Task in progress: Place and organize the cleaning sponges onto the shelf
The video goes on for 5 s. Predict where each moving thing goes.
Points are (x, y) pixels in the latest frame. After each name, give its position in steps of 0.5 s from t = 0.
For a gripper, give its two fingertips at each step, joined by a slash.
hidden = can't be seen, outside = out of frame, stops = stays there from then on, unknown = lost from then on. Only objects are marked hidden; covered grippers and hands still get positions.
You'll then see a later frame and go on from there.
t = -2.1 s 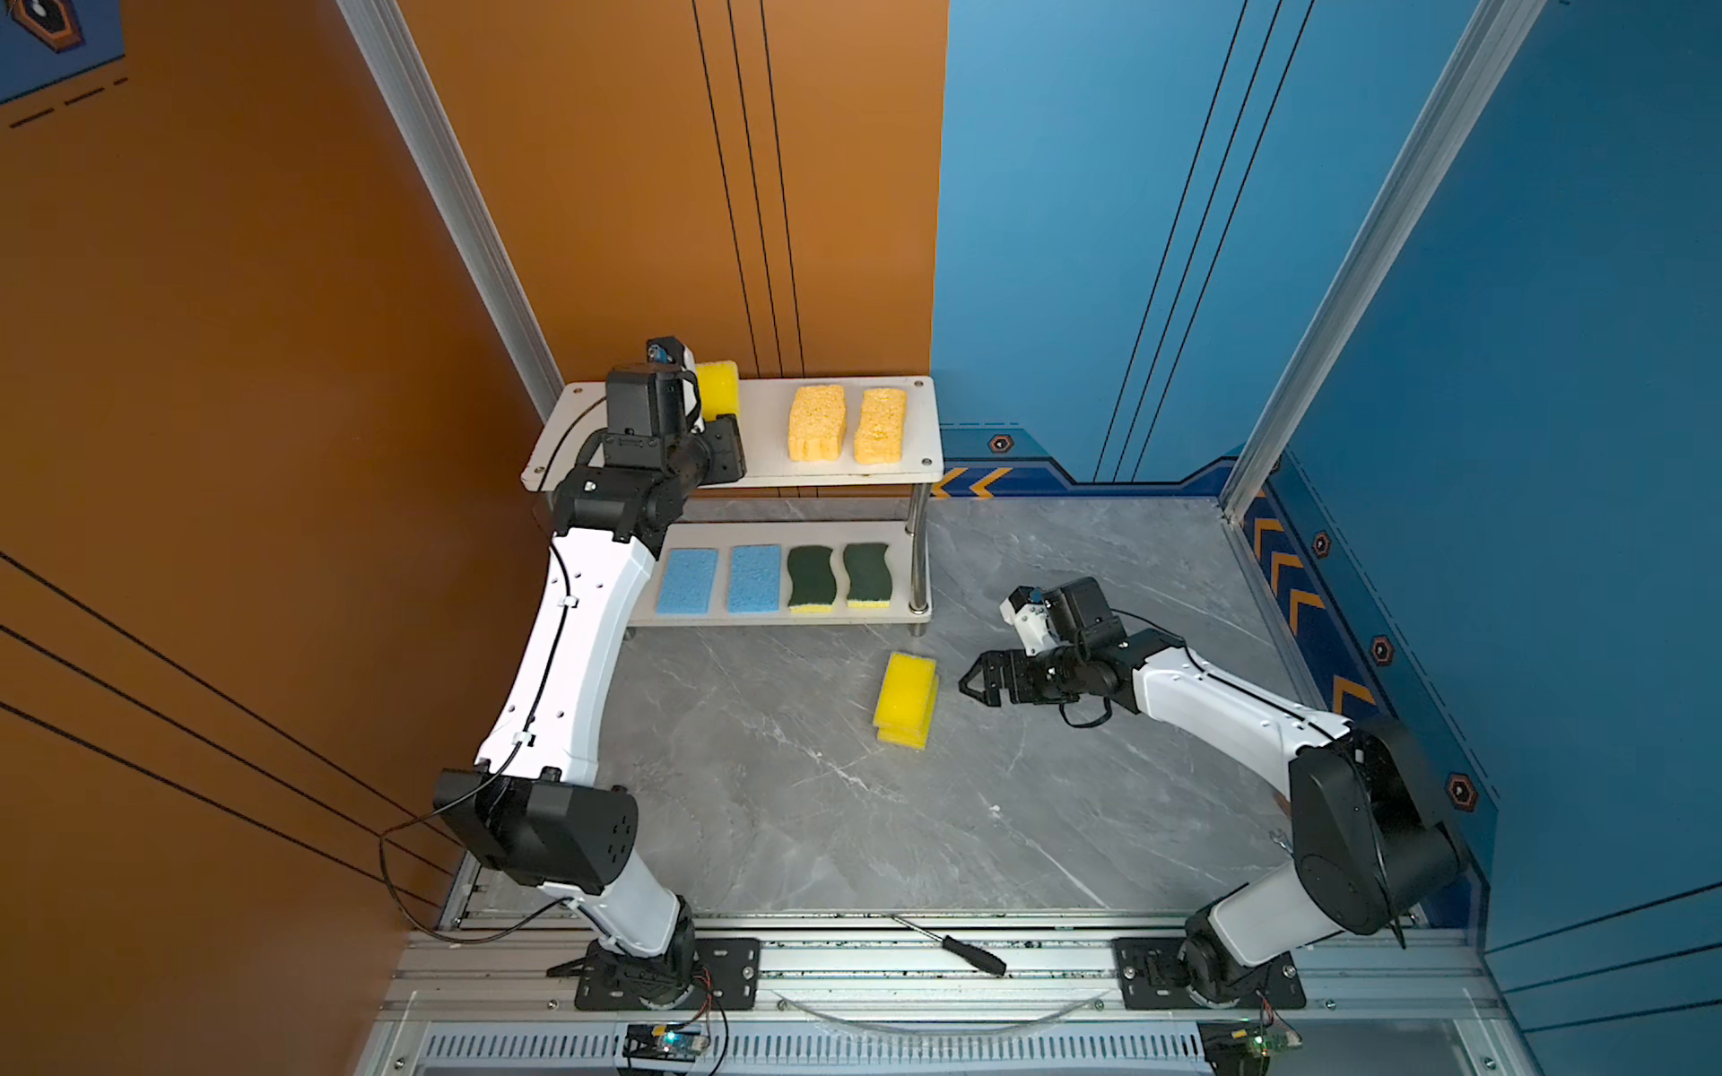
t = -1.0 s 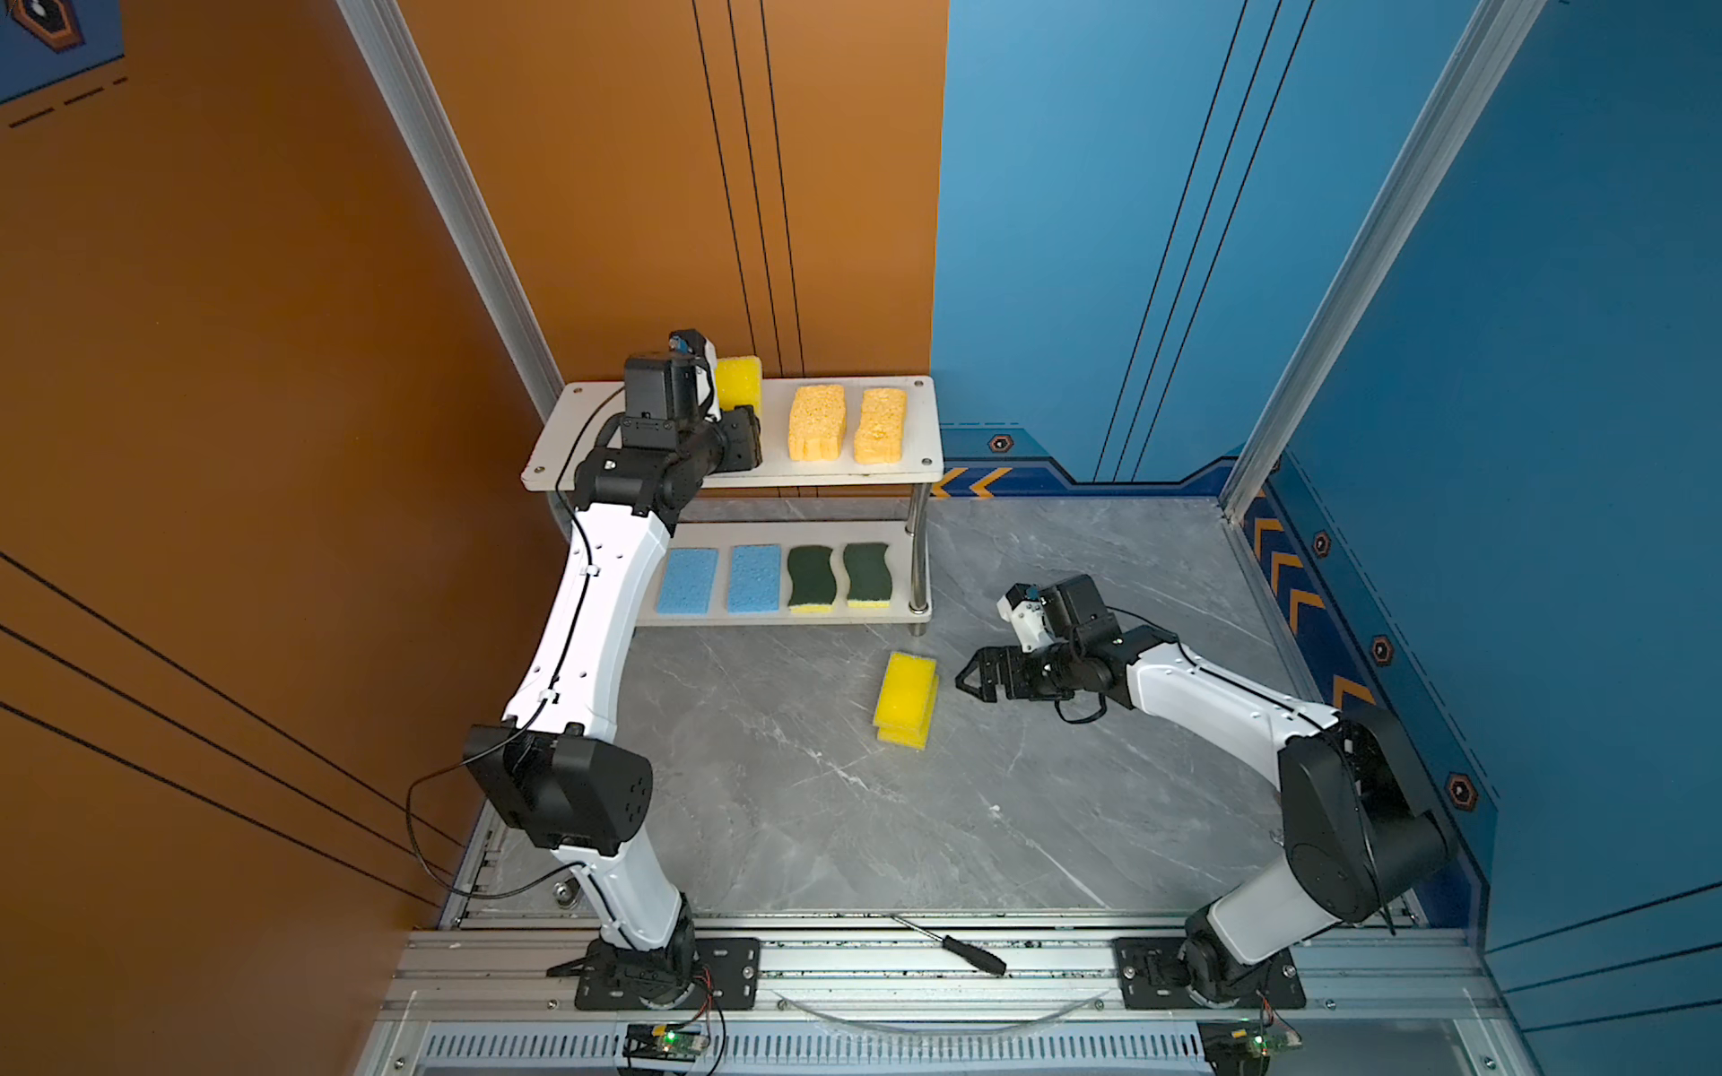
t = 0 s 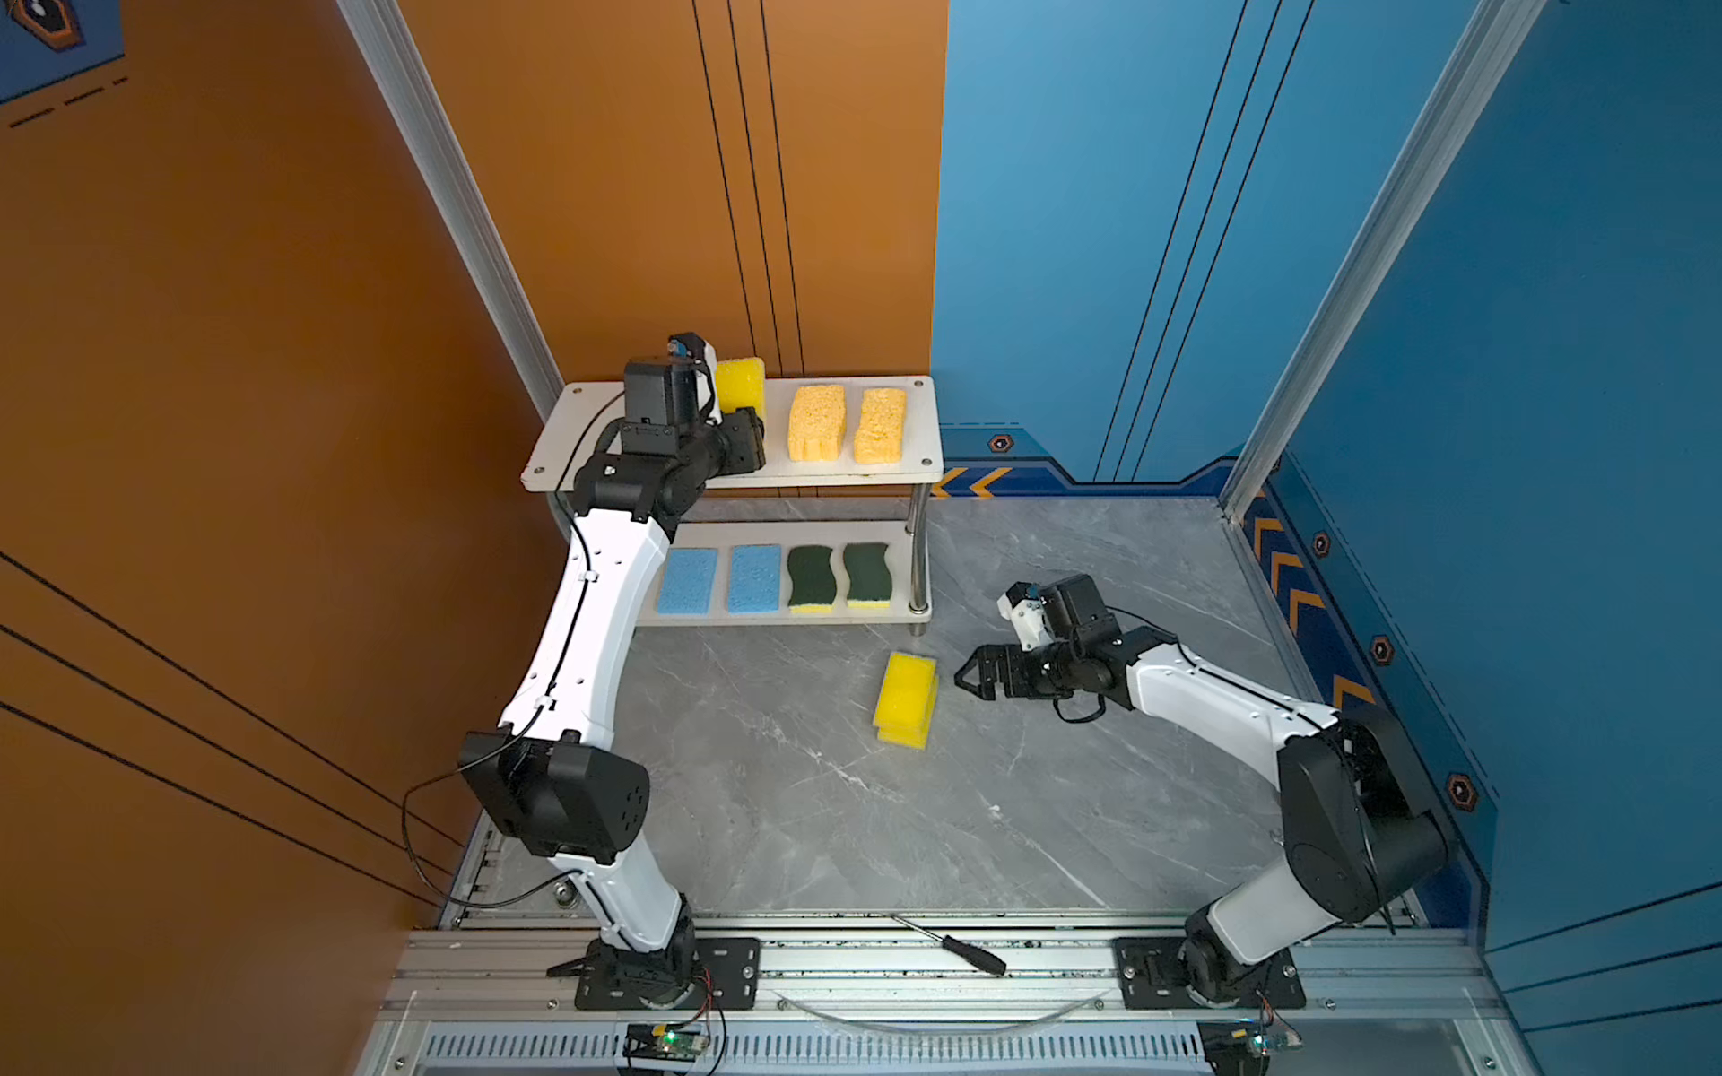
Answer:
robot's left gripper: (719, 432)/(762, 426) (723, 435)/(770, 430) (722, 437)/(773, 431) (721, 442)/(774, 436) (721, 444)/(775, 438) (720, 443)/(774, 436) (708, 447)/(779, 435) (690, 463)/(766, 451) (759, 594)/(827, 596) (824, 686)/(887, 696) (843, 704)/(905, 715)

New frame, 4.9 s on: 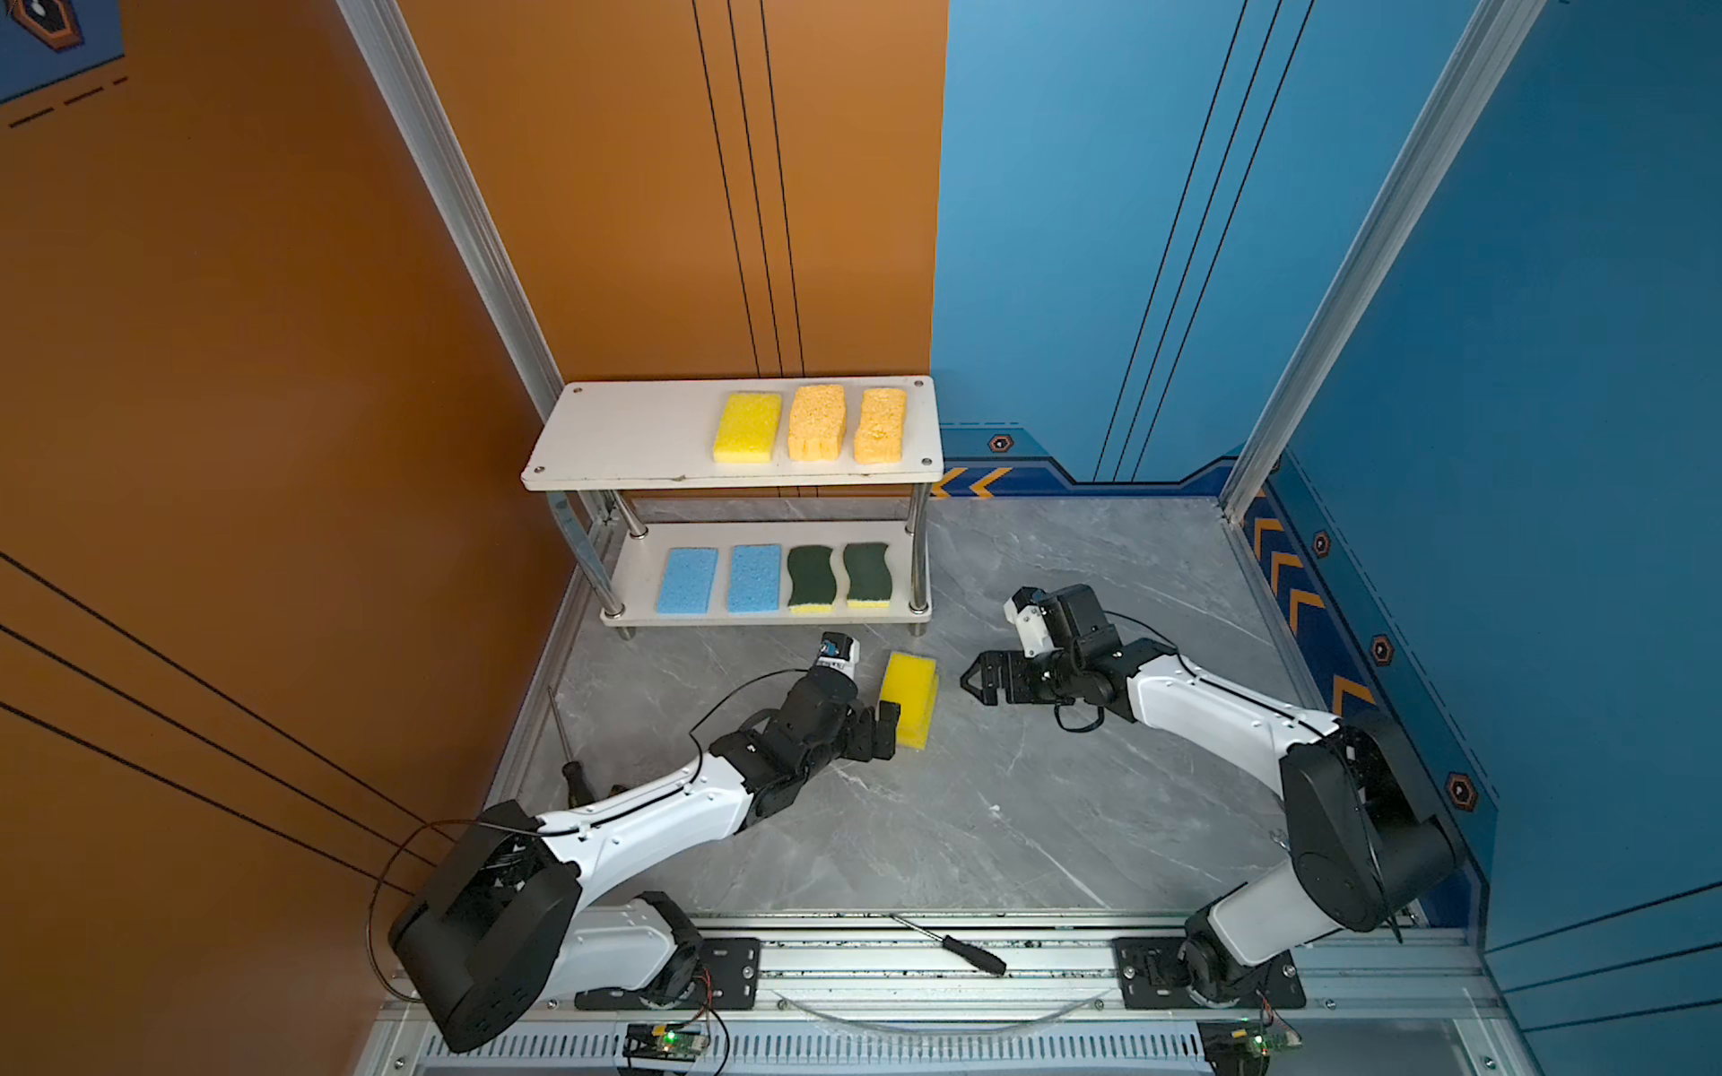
yellow sponge: (907, 691) (907, 691) (907, 691) (907, 691) (907, 691) (907, 690) (908, 684) (911, 669) (904, 642) (857, 583) (787, 506)
robot's left gripper: (837, 701)/(899, 711) (860, 709)/(923, 724) (861, 714)/(922, 729) (869, 711)/(931, 726) (872, 711)/(928, 724) (876, 710)/(921, 719) (882, 711)/(919, 718) (880, 697)/(918, 705) (878, 659)/(919, 672) (827, 633)/(872, 645) (753, 551)/(805, 559)

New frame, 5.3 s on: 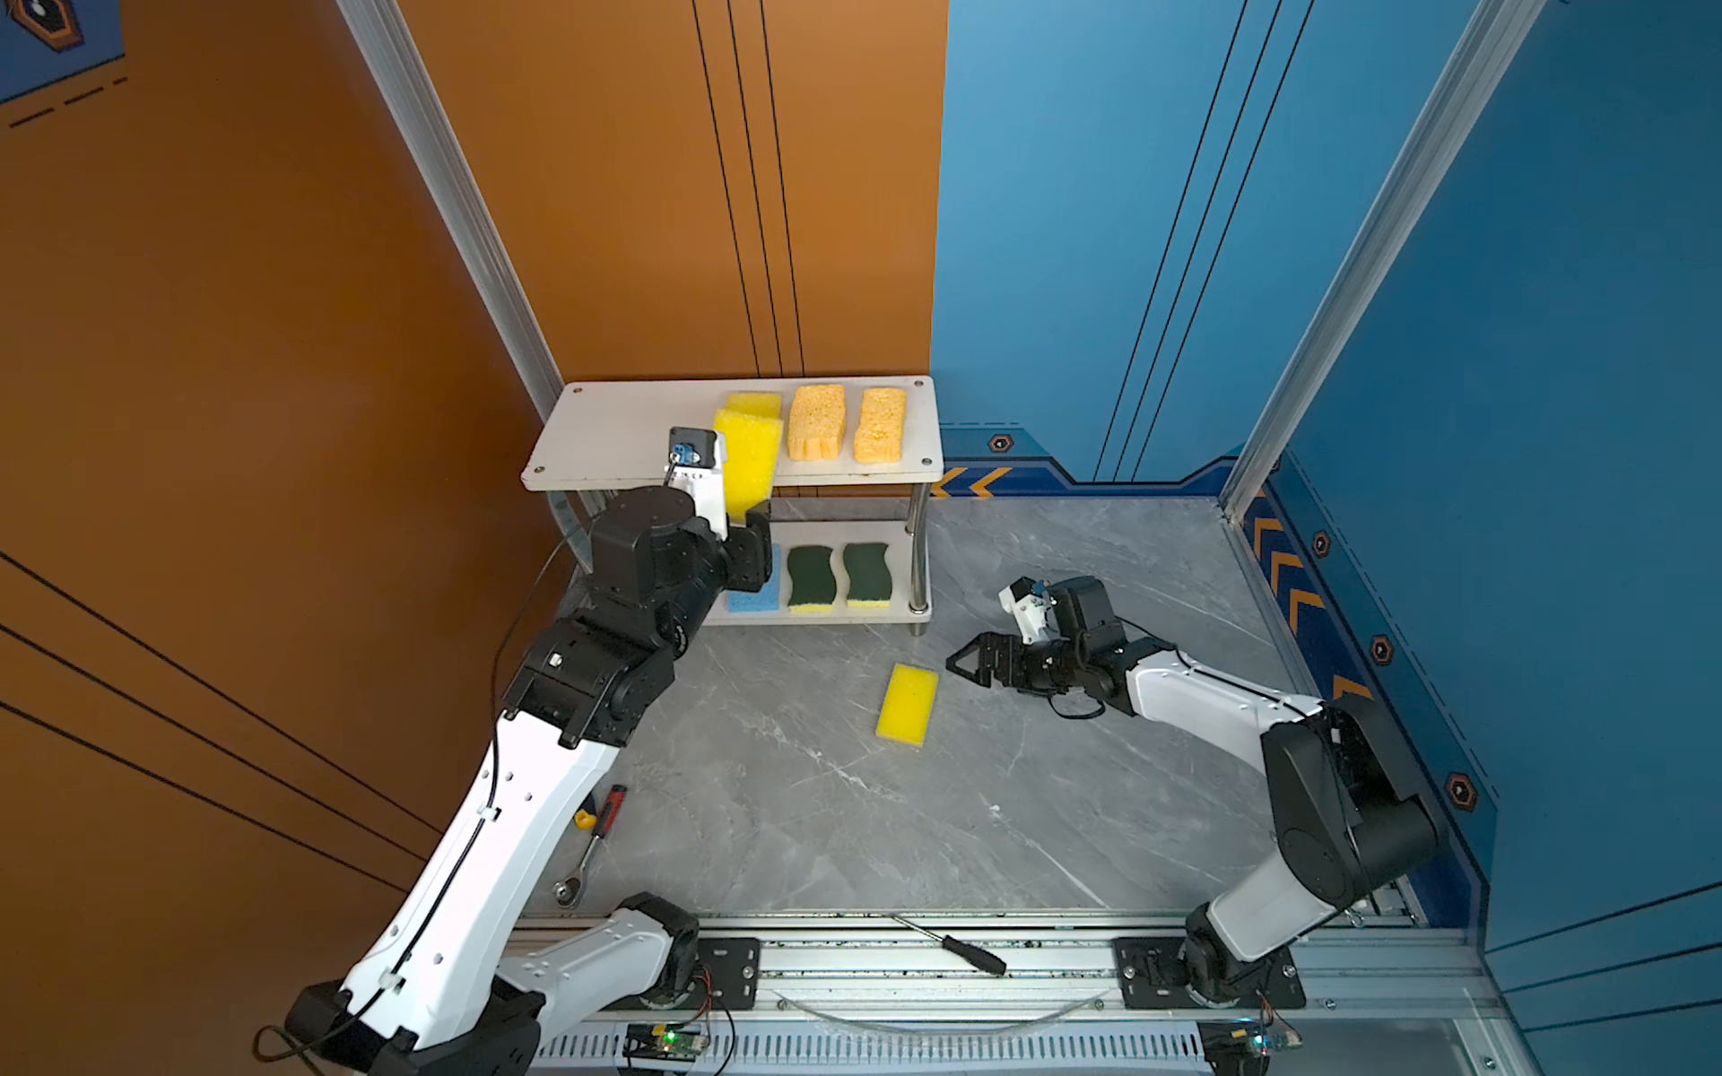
yellow sponge: (745, 460) (694, 428) (665, 402) (671, 406) (676, 412) (678, 412) (675, 412) (676, 415) stops
robot's left gripper: (710, 500)/(767, 505) (647, 450)/(702, 447) (645, 437)/(693, 430) (650, 439)/(696, 431) (658, 445)/(702, 437) stops

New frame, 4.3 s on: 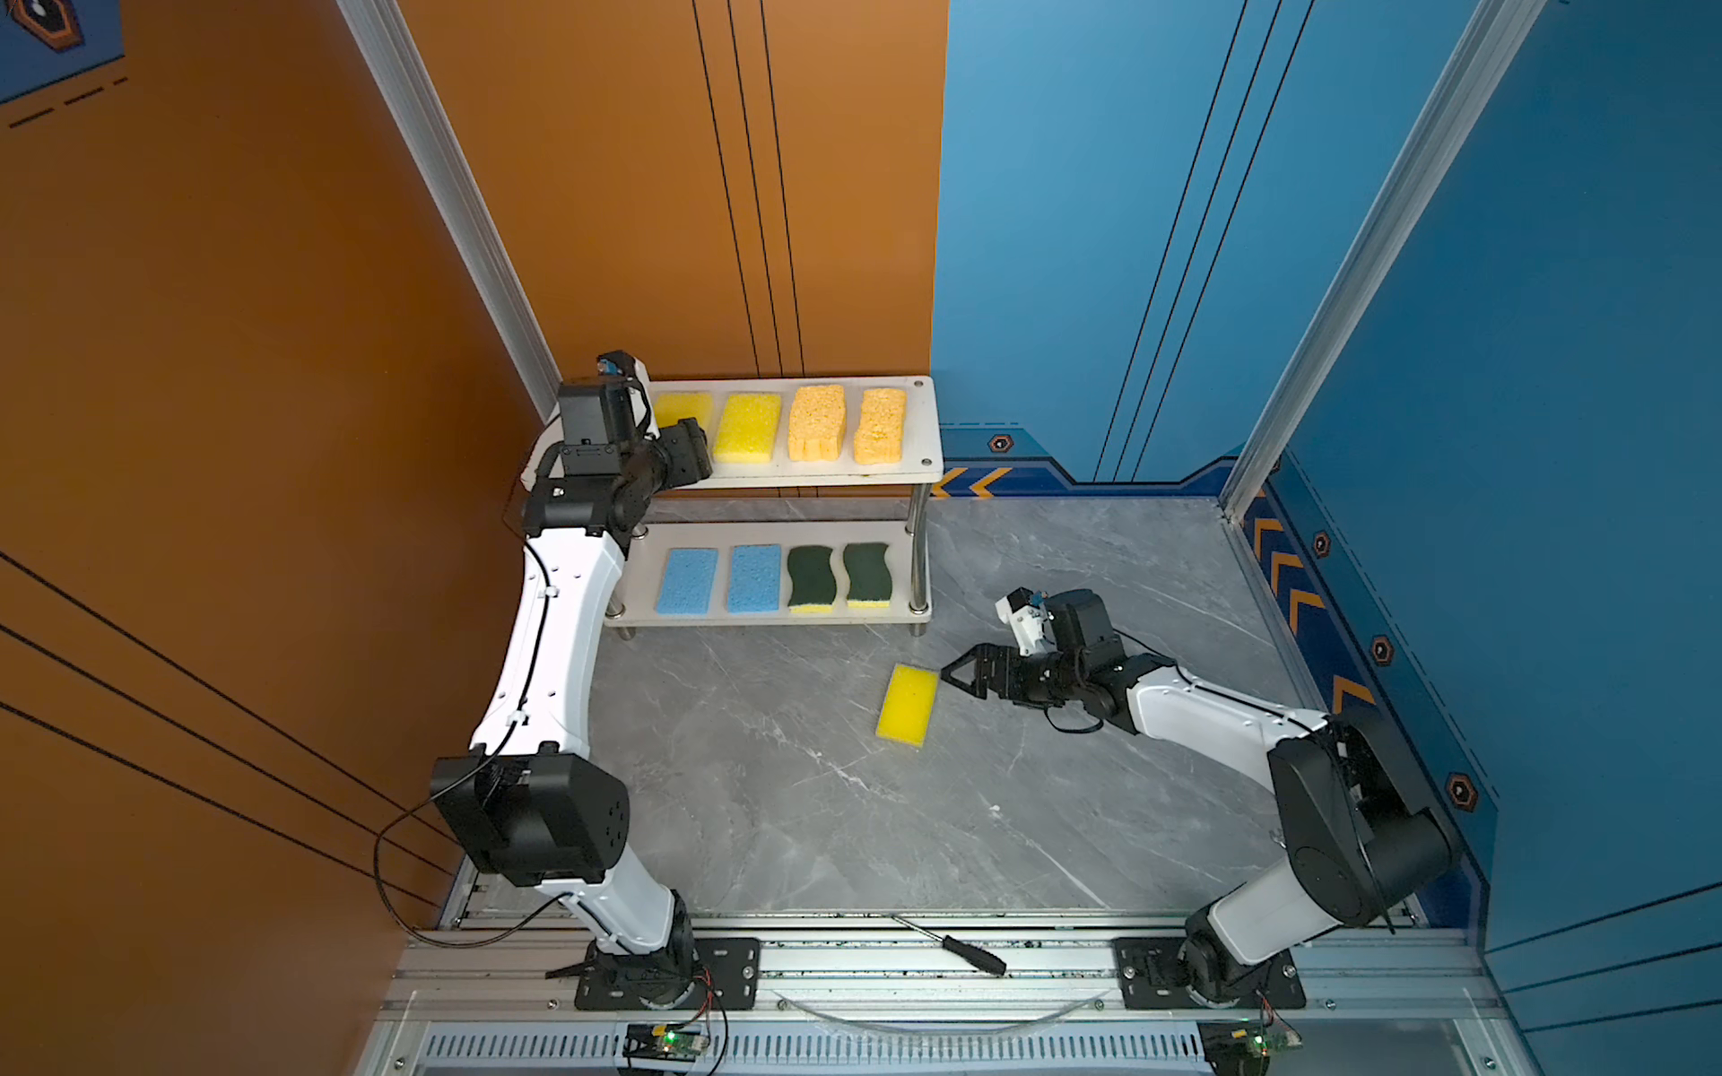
robot's left gripper: (653, 448)/(705, 437) (652, 449)/(708, 437) (645, 452)/(712, 437) (636, 459)/(706, 442) (623, 475)/(699, 455) (718, 564)/(789, 557) (759, 658)/(826, 658) (788, 670)/(850, 680) (826, 685)/(881, 707) (844, 691)/(897, 719) (848, 696)/(899, 727)
robot's right gripper: (945, 674)/(988, 684) (945, 676)/(988, 686) (945, 677)/(988, 686) (945, 675)/(987, 686) (942, 672)/(982, 684) (913, 697)/(951, 710) (880, 705)/(916, 720) (910, 687)/(940, 709) (949, 679)/(997, 688) (961, 684)/(1011, 695) (967, 687)/(1017, 699)

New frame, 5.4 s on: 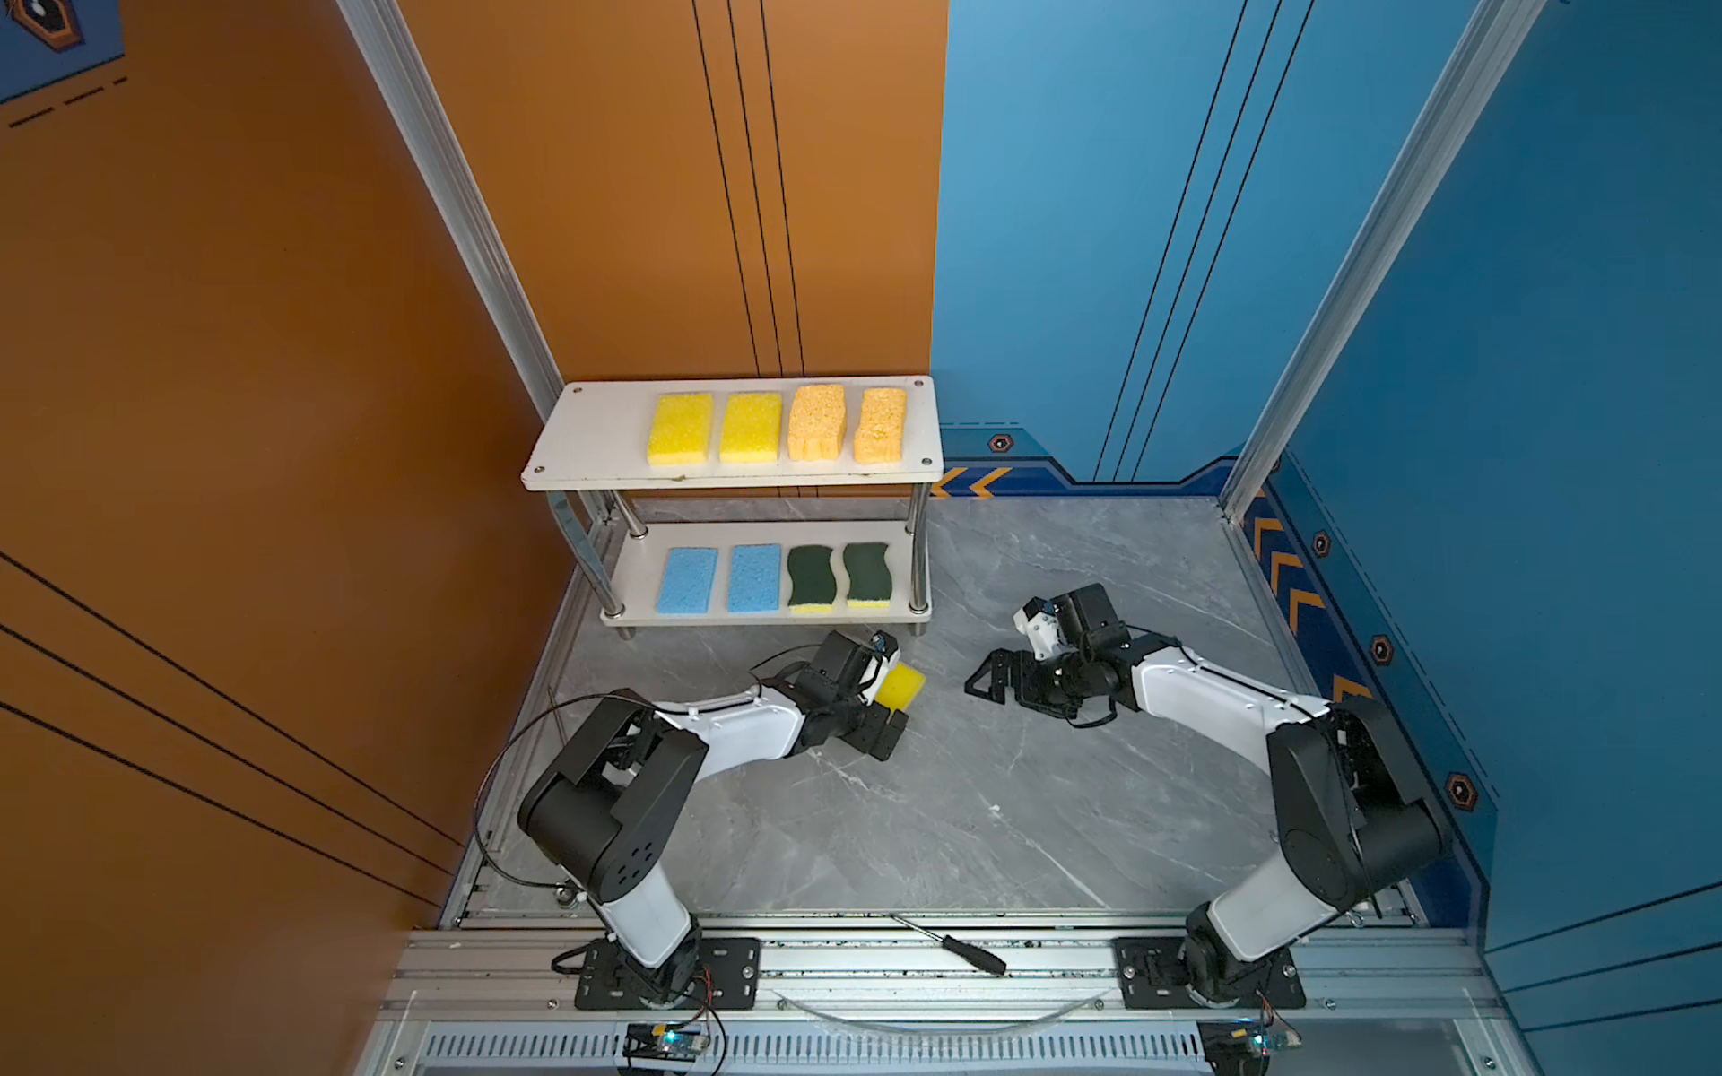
yellow sponge: (888, 697) (888, 697) (888, 697) (888, 697) (886, 698) (871, 680) (819, 629) (744, 562) (639, 495) (596, 454) (579, 423)
robot's left gripper: (852, 700)/(902, 731) (855, 695)/(907, 726) (856, 696)/(906, 725) (853, 702)/(903, 729) (858, 708)/(895, 727) (843, 714)/(877, 726) (787, 652)/(828, 659) (713, 595)/(763, 599) (614, 532)/(674, 529) (558, 494)/(612, 484) (554, 455)/(605, 446)
robot's right gripper: (969, 688)/(1019, 701) (967, 690)/(1016, 703) (967, 693)/(1016, 706) (966, 692)/(1015, 706) (966, 692)/(1015, 706) (965, 691)/(1014, 705) (944, 679)/(987, 693) stops

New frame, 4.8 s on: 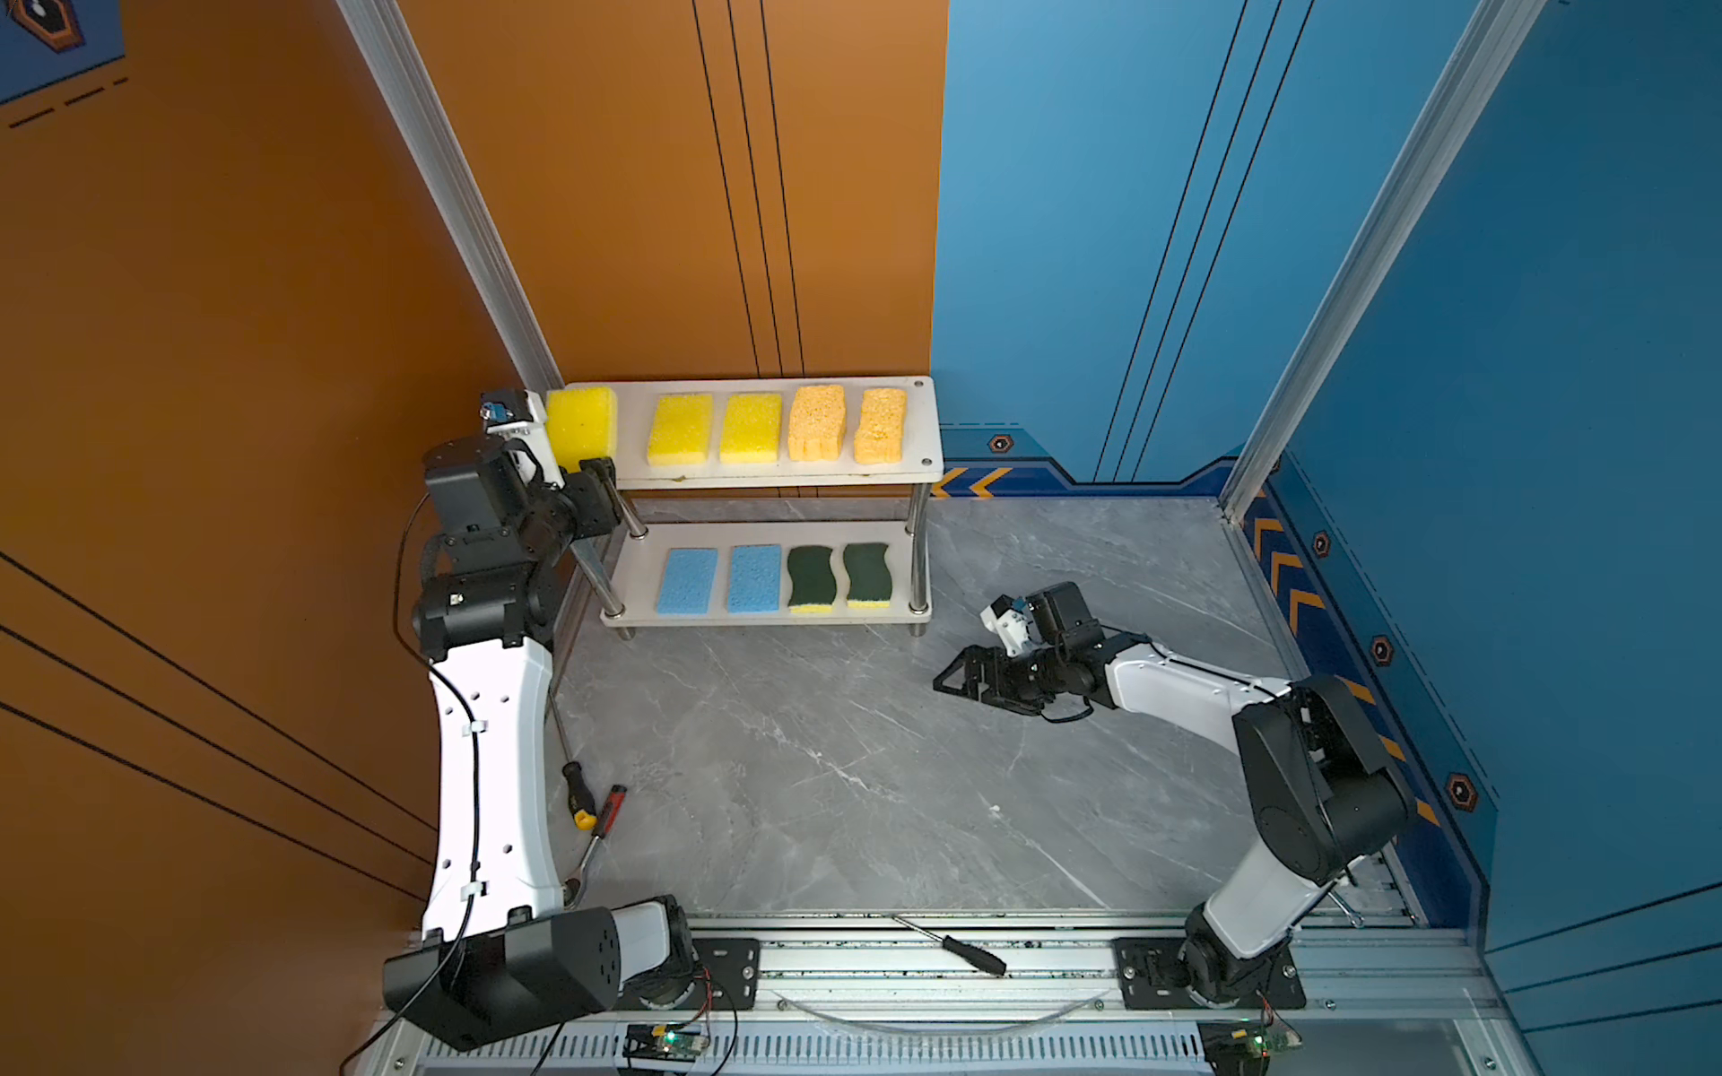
yellow sponge: (581, 433) (576, 409) (586, 403) (598, 403) (606, 405) (607, 408) (613, 419) stops
robot's left gripper: (558, 473)/(610, 464) (555, 448)/(603, 440) (565, 442)/(611, 434) (580, 438)/(627, 433) (589, 443)/(636, 438) (587, 446)/(636, 439) (586, 445)/(637, 439) (585, 444)/(638, 437) (584, 443)/(644, 435) stops

